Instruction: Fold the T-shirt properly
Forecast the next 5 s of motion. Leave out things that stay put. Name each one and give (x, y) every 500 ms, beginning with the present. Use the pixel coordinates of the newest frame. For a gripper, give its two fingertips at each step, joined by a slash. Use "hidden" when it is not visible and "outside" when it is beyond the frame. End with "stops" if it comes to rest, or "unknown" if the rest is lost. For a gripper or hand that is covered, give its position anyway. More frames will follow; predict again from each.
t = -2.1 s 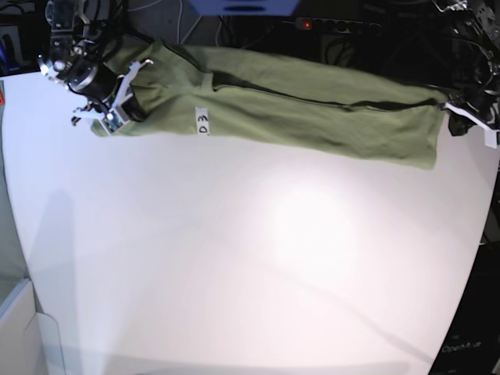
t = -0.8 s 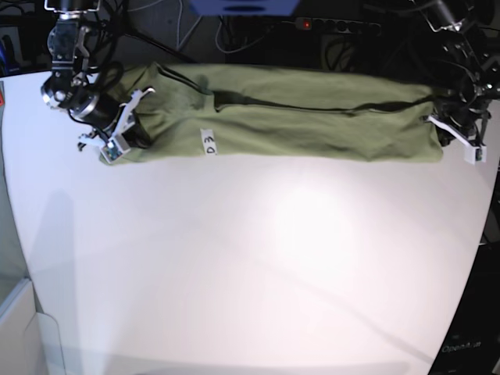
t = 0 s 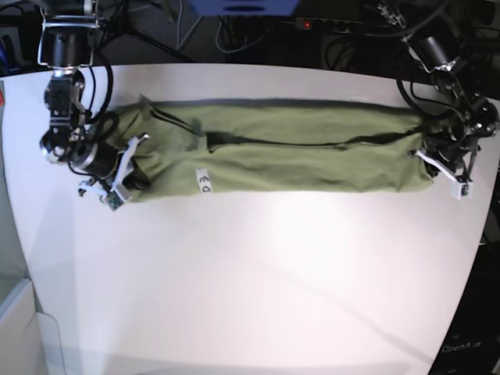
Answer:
olive green T-shirt: (270, 148) (262, 154) (248, 152) stops
robot's left gripper: (425, 174)/(423, 174) (436, 191)/(434, 191) (444, 179)/(442, 179) (441, 159)/(439, 159) (436, 161)/(434, 161) (463, 177)/(432, 180) (440, 175)/(411, 177) (427, 177)/(397, 179) (419, 173)/(392, 176) (403, 172)/(400, 172) (410, 192)/(408, 192)
robot's right gripper: (137, 188)/(136, 189) (125, 190)/(125, 190) (118, 187)/(117, 188) (114, 174)/(113, 174) (120, 160)/(119, 161) (123, 161)/(122, 162) (126, 160)/(125, 161) (125, 163)/(124, 164) (125, 163)/(124, 164) stops

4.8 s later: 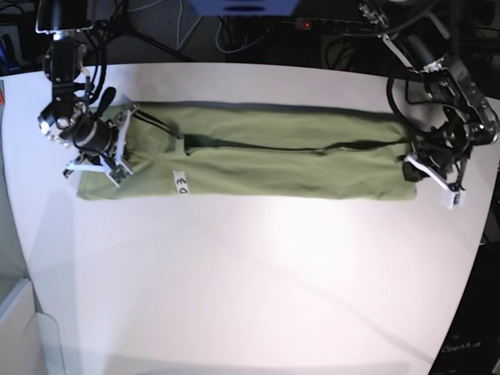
olive green T-shirt: (249, 152) (241, 153) (232, 154) (220, 155) (207, 155) (202, 155) stops
robot's left gripper: (408, 177)/(406, 177) (397, 195)/(395, 195) (381, 204)/(379, 204) (300, 211)/(297, 210) (249, 200)/(246, 199) (230, 193)/(228, 192) (240, 202)/(215, 188) (282, 218)/(259, 208) (291, 224)/(280, 221) (295, 223)/(293, 223) (248, 171)/(247, 170)

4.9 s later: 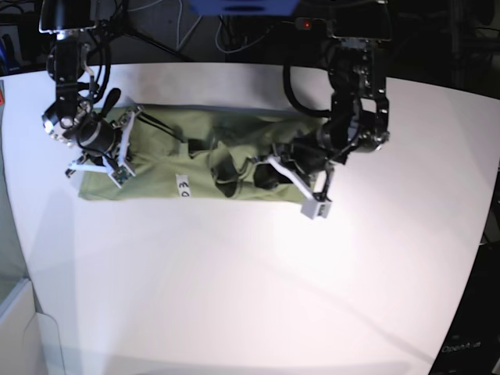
olive green T-shirt: (201, 155) (202, 155) (202, 155) (203, 155) (203, 155) (208, 156) (217, 157) (221, 158) stops
robot's left gripper: (261, 185)/(259, 184) (222, 162)/(220, 162) (243, 195)/(241, 194) (266, 178)/(264, 178) (269, 175)/(267, 175) (281, 172)/(279, 172) (291, 171)/(290, 171) (297, 173)/(295, 173) stops
robot's right gripper: (132, 162)/(131, 163) (137, 161)/(136, 162) (137, 161)/(136, 162) (137, 161)/(136, 162) (136, 161)/(136, 162) (126, 184)/(125, 184) (122, 177)/(98, 191) (127, 171)/(89, 188) (130, 166)/(93, 179) (132, 166)/(105, 173) (126, 170)/(123, 171)

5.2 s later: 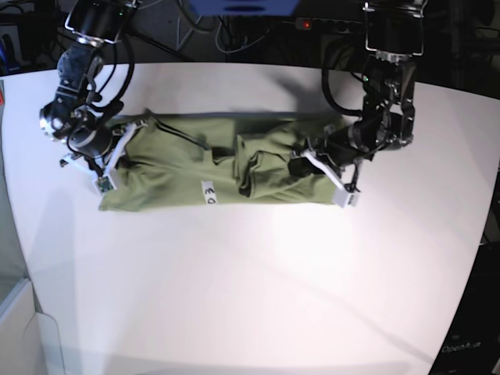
olive green T-shirt: (222, 160) (227, 161) (246, 162) (264, 162) (267, 162) (269, 161) (271, 162) (278, 165) (282, 168) (278, 169) (276, 166)
robot's left gripper: (297, 172)/(295, 172) (296, 171)/(295, 171) (296, 171)/(294, 171) (295, 172)/(293, 172) (298, 185)/(296, 185) (363, 171)/(361, 171) (341, 165)/(340, 165) (342, 166)/(341, 166) (341, 164)/(339, 164) (331, 162)/(329, 162) (334, 163)/(332, 163)
robot's right gripper: (121, 170)/(118, 171) (126, 184)/(123, 185) (193, 171)/(190, 174) (239, 174)/(237, 176) (242, 172)/(239, 175) (241, 173)/(239, 175) (244, 180)/(241, 182) (288, 167)/(286, 170) (308, 174)/(306, 178) (317, 174)/(316, 177) (302, 169)/(301, 172)

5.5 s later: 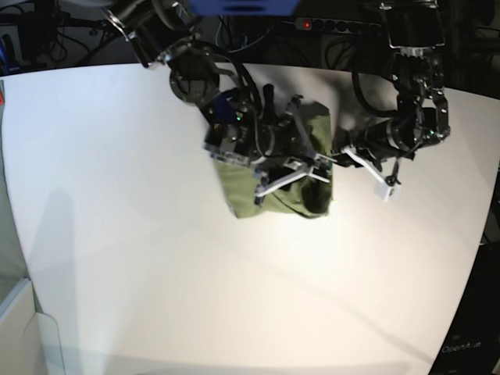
olive green T-shirt: (275, 162) (276, 163) (277, 163) (277, 163) (277, 163) (278, 163) (278, 163) (270, 168) (263, 173) (258, 179) (253, 167)
robot's left gripper: (338, 162)/(337, 163) (361, 163)/(359, 163) (384, 153)/(382, 153) (384, 153)/(383, 153) (383, 154)/(382, 154) (377, 153)/(375, 153) (359, 139)/(357, 139) (323, 131)/(322, 131) (308, 152)/(307, 152) (314, 189)/(313, 189) (277, 219)/(276, 219)
robot's right gripper: (310, 159)/(301, 176) (321, 144)/(307, 171) (291, 149)/(276, 176) (276, 159)/(264, 179) (262, 163)/(261, 164) (263, 151)/(263, 152) (245, 161)/(244, 161) (211, 177)/(210, 178) (212, 161)/(211, 161) (237, 131)/(237, 132) (272, 111)/(271, 112)

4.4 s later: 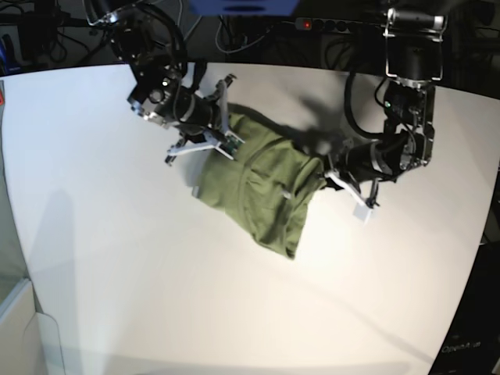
olive green T-shirt: (259, 181) (254, 170) (252, 165) stops
robot's left gripper: (314, 182)/(313, 183) (285, 213)/(284, 213) (298, 229)/(297, 230) (370, 201)/(369, 201) (367, 171)/(366, 171) (366, 161)/(365, 161) (366, 160)/(365, 161) (367, 160)/(366, 161) (384, 161)/(383, 161) stops
robot's right gripper: (233, 137)/(232, 138) (267, 113)/(266, 114) (263, 116)/(262, 116) (246, 124)/(246, 125) (227, 184)/(226, 184) (223, 229)/(222, 230) (228, 208)/(228, 208) (222, 230)/(221, 231) (172, 189)/(171, 189) (199, 168)/(199, 169) (214, 145)/(213, 146)

